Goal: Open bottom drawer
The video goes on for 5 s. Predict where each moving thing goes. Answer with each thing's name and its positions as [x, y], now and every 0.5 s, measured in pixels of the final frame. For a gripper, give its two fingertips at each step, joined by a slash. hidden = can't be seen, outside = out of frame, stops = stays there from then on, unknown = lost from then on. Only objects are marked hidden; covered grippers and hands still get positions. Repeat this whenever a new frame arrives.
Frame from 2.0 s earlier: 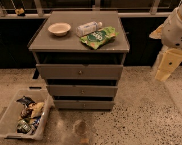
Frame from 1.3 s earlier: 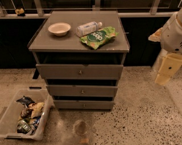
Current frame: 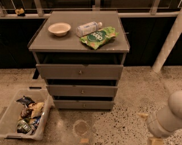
robot gripper with yellow fingers: [137, 114]/[150, 144] [130, 128]/[140, 144] [124, 126]/[131, 144] [121, 121]/[125, 144] [122, 120]/[124, 144] [123, 118]/[124, 144] [124, 111]/[124, 138] [123, 104]/[121, 131] [121, 103]/[121, 130] [119, 104]/[119, 130] [119, 108]/[115, 133]

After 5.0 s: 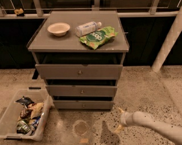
robot gripper with yellow fingers: [119, 108]/[115, 133] [109, 107]/[109, 131] [107, 104]/[110, 127] [107, 103]/[109, 126] [105, 100]/[106, 121] [105, 100]/[105, 122] [105, 100]/[104, 121] [103, 99]/[102, 119] [103, 98]/[101, 116] stops

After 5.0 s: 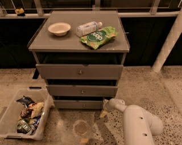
gray drawer with knob: [84, 95] [84, 96] [84, 96] [84, 96] [84, 97] [84, 98] [83, 101] [83, 101] [83, 101] [83, 102] [83, 103]
robot gripper with yellow fingers: [103, 99]/[100, 117] [103, 99]/[100, 113] [103, 99]/[101, 107] [103, 99]/[101, 107] [103, 100]/[101, 107] [102, 101]/[101, 109] [102, 106]/[101, 113] [102, 106]/[101, 113] [102, 106]/[101, 114] [102, 107]/[101, 114] [102, 108]/[101, 116]

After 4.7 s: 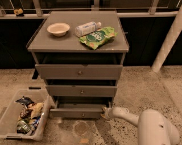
gray drawer with knob: [83, 102] [83, 103] [83, 104] [83, 105] [83, 105] [83, 106] [83, 107] [82, 108] [82, 108] [82, 109] [82, 110]
robot gripper with yellow fingers: [102, 107]/[100, 114] [102, 109]/[101, 116] [102, 110]/[101, 117] [102, 111]/[101, 118] [102, 111]/[101, 119] [102, 112]/[101, 120] [102, 113]/[101, 121] [102, 115]/[101, 122] [103, 116]/[101, 123] [103, 117]/[101, 125] [102, 118]/[101, 126]

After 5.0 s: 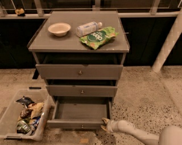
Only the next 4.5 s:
gray drawer with knob: [82, 110] [82, 111] [82, 112] [82, 113] [82, 114] [82, 115] [81, 116] [81, 117] [81, 119] [81, 119]
robot gripper with yellow fingers: [102, 118]/[101, 126] [102, 120]/[101, 127] [102, 121]/[101, 129] [102, 122]/[101, 130] [102, 123]/[101, 131] [103, 124]/[101, 132] [102, 126]/[101, 134] [103, 127]/[101, 135] [102, 129]/[101, 137] [102, 129]/[101, 137]

